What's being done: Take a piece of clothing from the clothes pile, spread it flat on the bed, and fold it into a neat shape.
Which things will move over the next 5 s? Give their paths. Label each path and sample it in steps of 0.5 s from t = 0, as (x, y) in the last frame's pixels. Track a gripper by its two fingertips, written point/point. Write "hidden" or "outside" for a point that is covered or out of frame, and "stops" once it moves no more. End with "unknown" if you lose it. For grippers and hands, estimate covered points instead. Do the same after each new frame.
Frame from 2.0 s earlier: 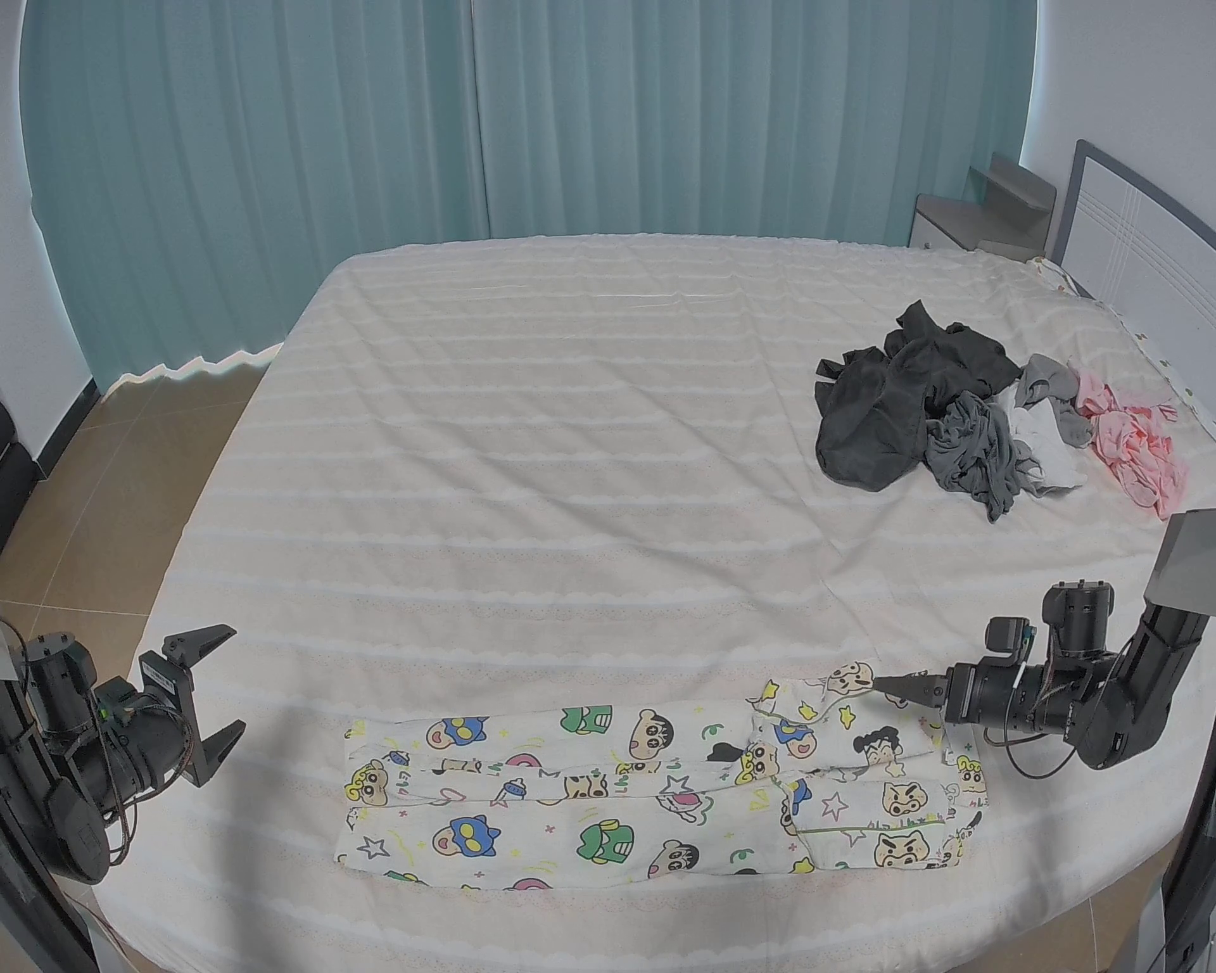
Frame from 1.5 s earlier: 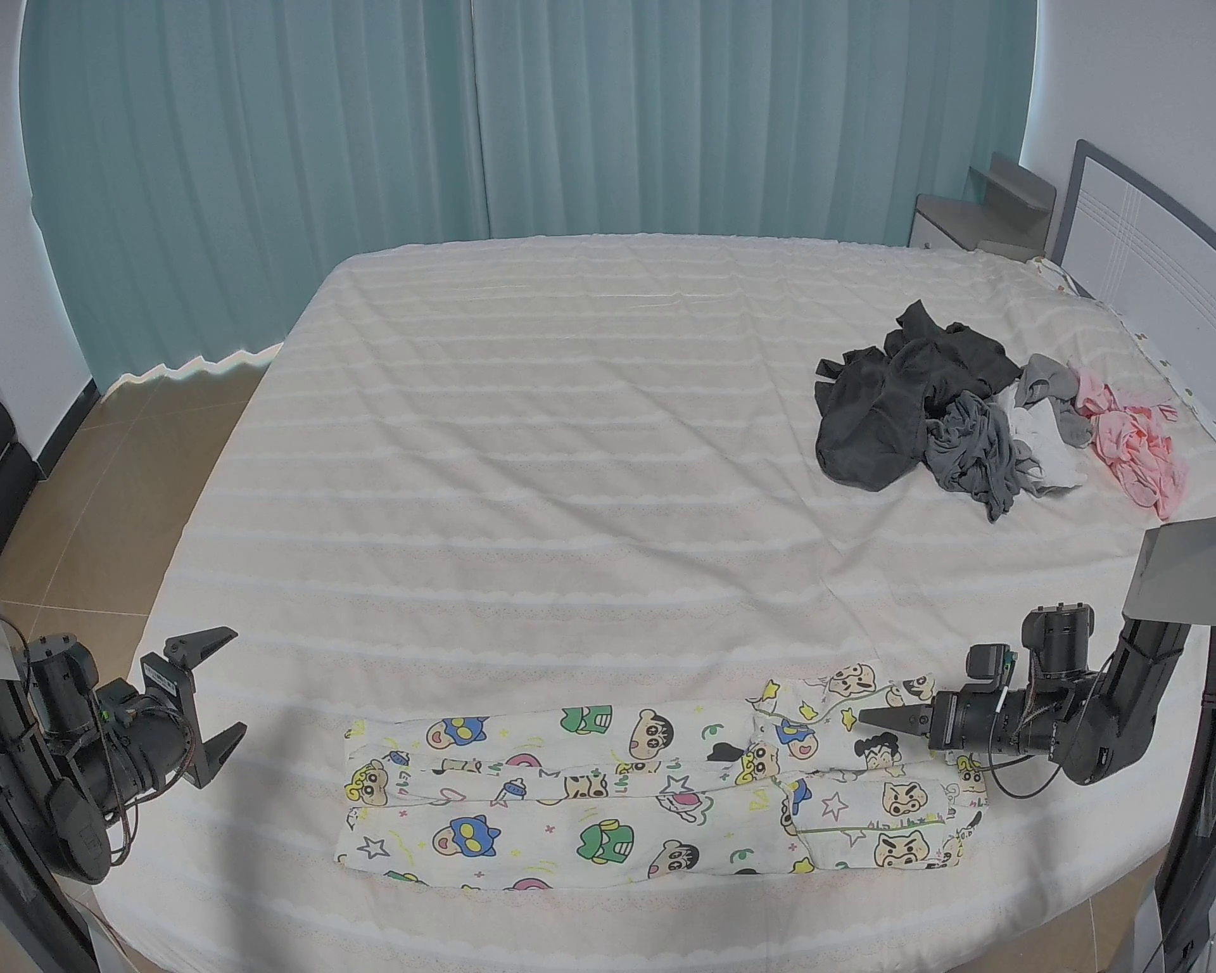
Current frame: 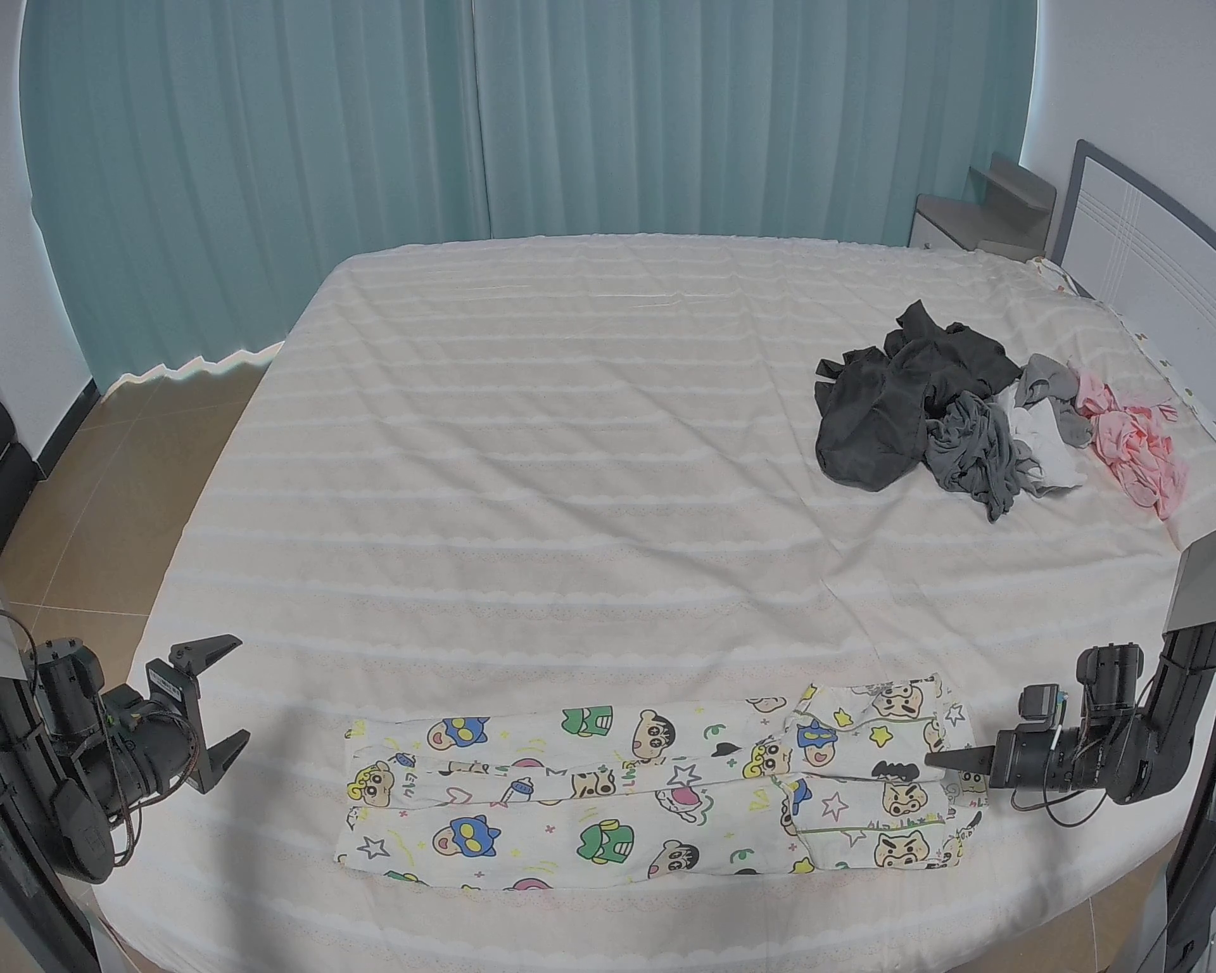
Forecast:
white cartoon-print garment: (671, 789) (671, 789) (671, 789) (671, 789) (671, 789) (671, 789) (671, 789) (671, 789) (664, 791) (637, 792) (554, 779)
robot's left gripper: (241, 729)/(230, 641) (242, 730)/(230, 642) (245, 730)/(234, 642) (291, 737)/(298, 657) (304, 772)/(363, 751) (322, 802)/(387, 789) (334, 779)/(401, 773) (353, 782)/(425, 782) (390, 805)/(395, 805) (345, 784)/(350, 784) (255, 727)/(259, 726)
robot's right gripper: (928, 750)/(930, 750) (932, 763)/(934, 763) (918, 757)/(942, 751) (946, 711)/(973, 723) (984, 675)/(994, 713) (981, 682)/(990, 721) (971, 694)/(982, 731) stops

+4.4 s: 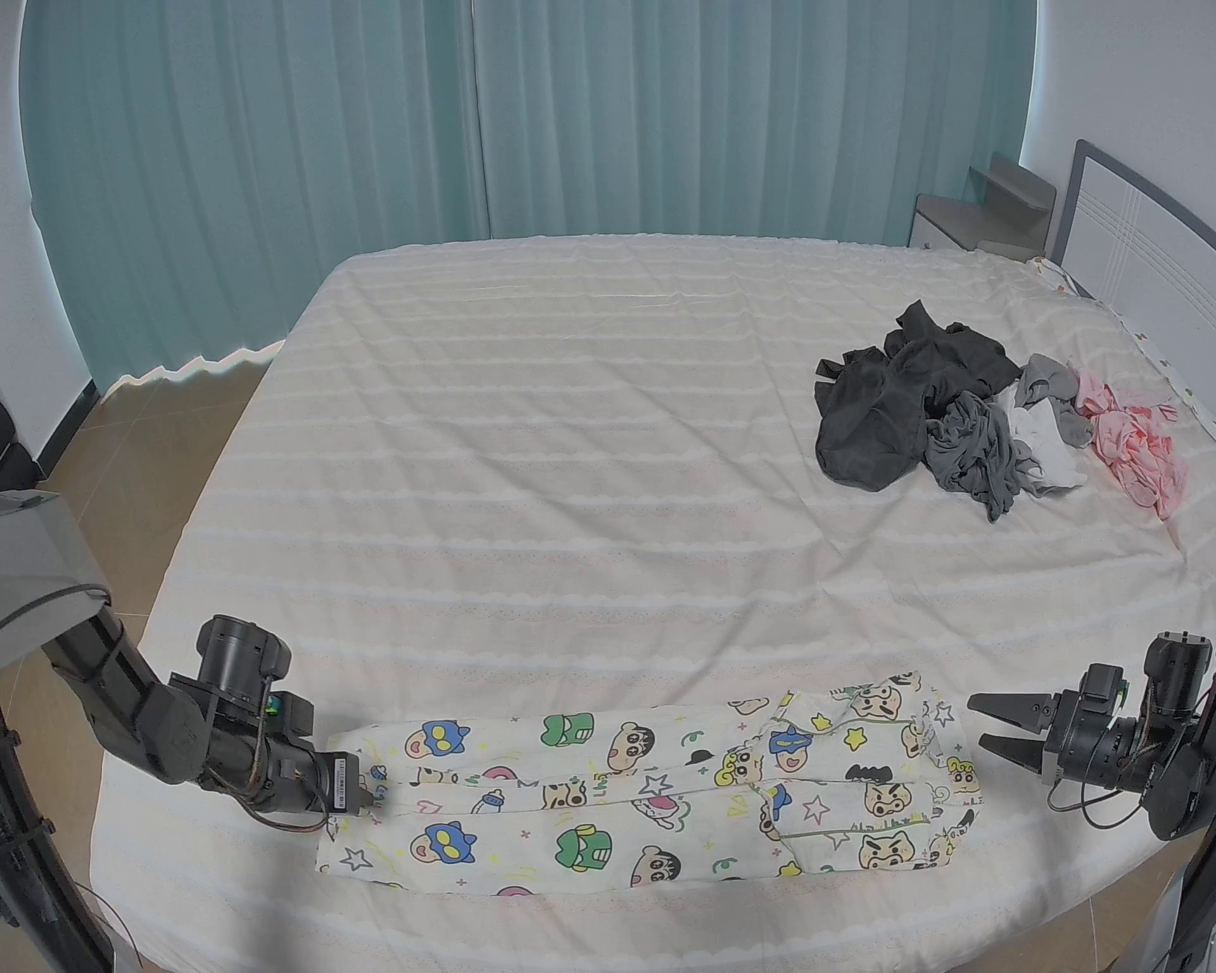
white cartoon-print garment: (652, 794) (578, 783) (458, 765) (420, 761) (457, 771) (504, 779) (545, 781) (564, 783) (564, 783) (562, 764) (567, 739)
robot's left gripper: (360, 795)/(365, 795) (275, 741)/(280, 740) (154, 674)/(157, 672) (131, 660)/(134, 657) (254, 650)/(259, 647) (481, 690)/(490, 688) (626, 723)/(635, 721) (578, 734)/(702, 703) (422, 738)/(529, 685) (371, 764)/(452, 705) (360, 762)/(437, 701)
robot's right gripper: (972, 695)/(984, 731) (973, 695)/(984, 731) (972, 696)/(984, 733) (971, 697)/(983, 734) (971, 699)/(983, 734) (966, 709)/(980, 743) (964, 713)/(979, 745) (964, 713)/(979, 745) (964, 714)/(979, 747) stops

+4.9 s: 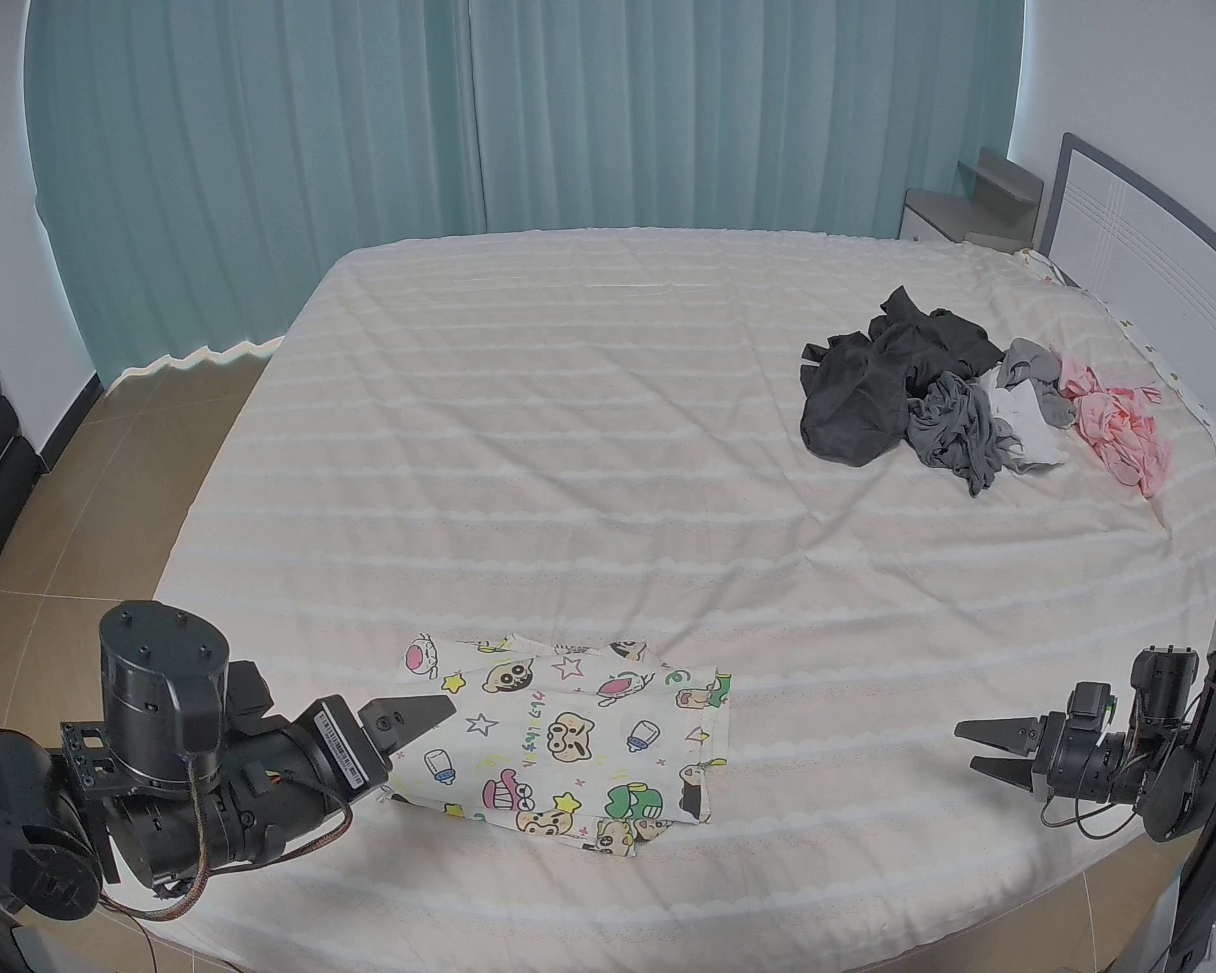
white cartoon-print garment: (555, 739) (617, 737) (669, 739) (678, 753) stops
robot's left gripper: (363, 764)/(441, 704) (339, 743)/(404, 674) (331, 743)/(394, 672) (336, 754)/(401, 685) (341, 763)/(409, 697) stops
robot's right gripper: (959, 722)/(975, 754) (946, 716)/(962, 741) (800, 729)/(842, 738) (784, 755)/(829, 766) (792, 781)/(840, 787) (789, 796)/(839, 799) (798, 809)/(800, 809) (835, 815)/(837, 815) (850, 828)/(852, 828) (833, 739)/(886, 730) (803, 653)/(856, 669)

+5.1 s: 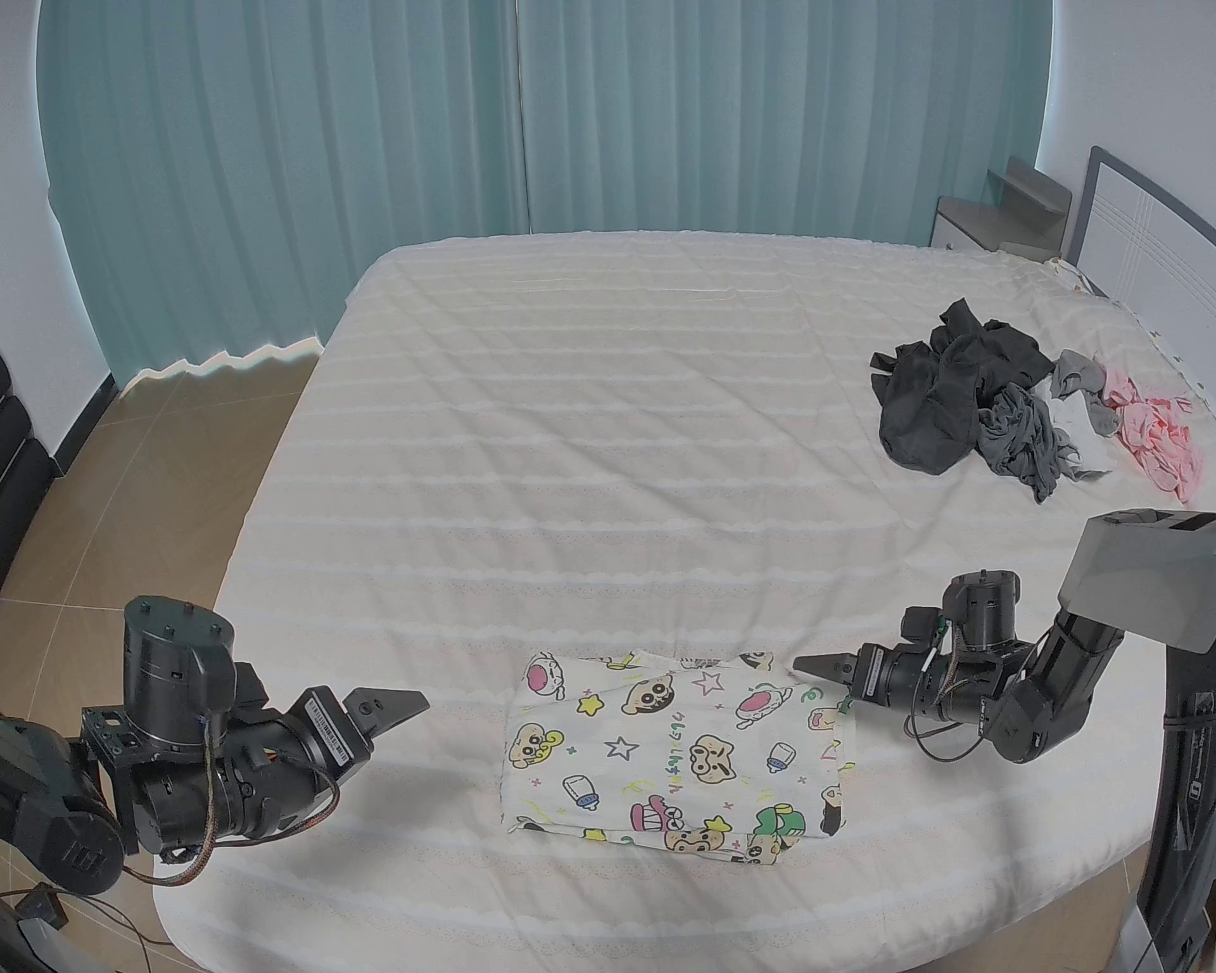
robot's left gripper: (350, 766)/(417, 701) (351, 769)/(419, 705) (351, 768)/(419, 704) (371, 747)/(440, 686) (451, 690)/(529, 666) (492, 729)/(567, 710) (525, 743)/(602, 727) (532, 748)/(609, 733) (567, 754)/(576, 752) (562, 742)/(568, 740) (550, 731)/(556, 729)
robot's right gripper: (796, 655)/(842, 669) (816, 646)/(818, 647) (835, 633)/(837, 634) (821, 636)/(867, 662) (799, 714)/(845, 729) (769, 744)/(818, 755) (793, 749)/(843, 762) (761, 752)/(814, 760) (778, 751)/(782, 752) (767, 731)/(770, 732) (763, 737)/(766, 738)

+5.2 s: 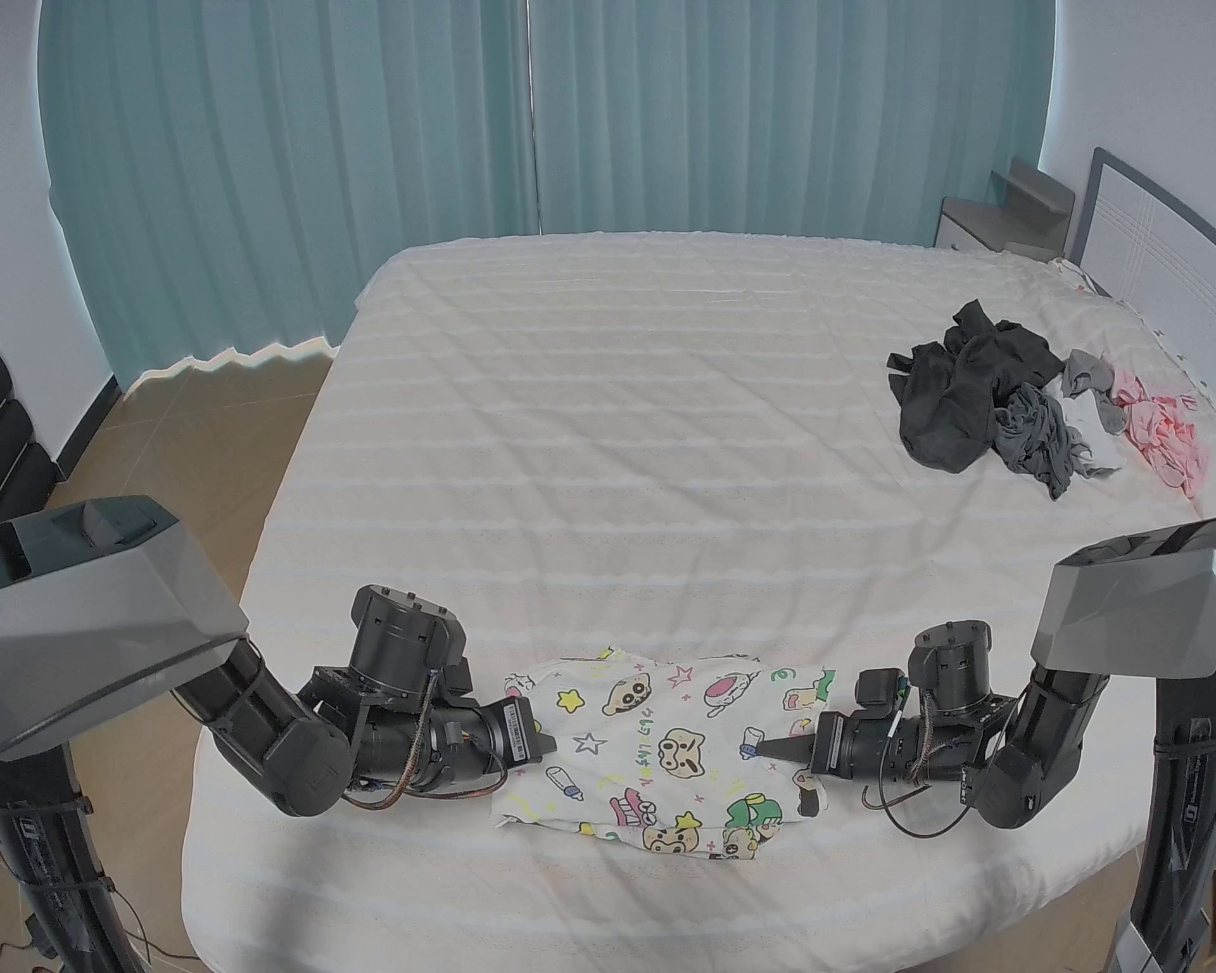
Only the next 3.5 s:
white cartoon-print garment: (663, 753) (657, 760) (654, 769) stops
robot's left gripper: (545, 741)/(551, 739) (525, 753)/(530, 751) (513, 766)/(527, 762) (449, 772)/(529, 745) (312, 667)/(390, 624) (67, 637)/(131, 601) outside/(20, 727) (39, 813)/(110, 836)
robot's right gripper: (759, 739)/(761, 740) (755, 740)/(758, 741) (754, 747)/(756, 748) (746, 733)/(804, 747) (881, 624)/(933, 650) (1051, 635)/(1103, 648) (1175, 754)/outside (1145, 814)/(1210, 768)

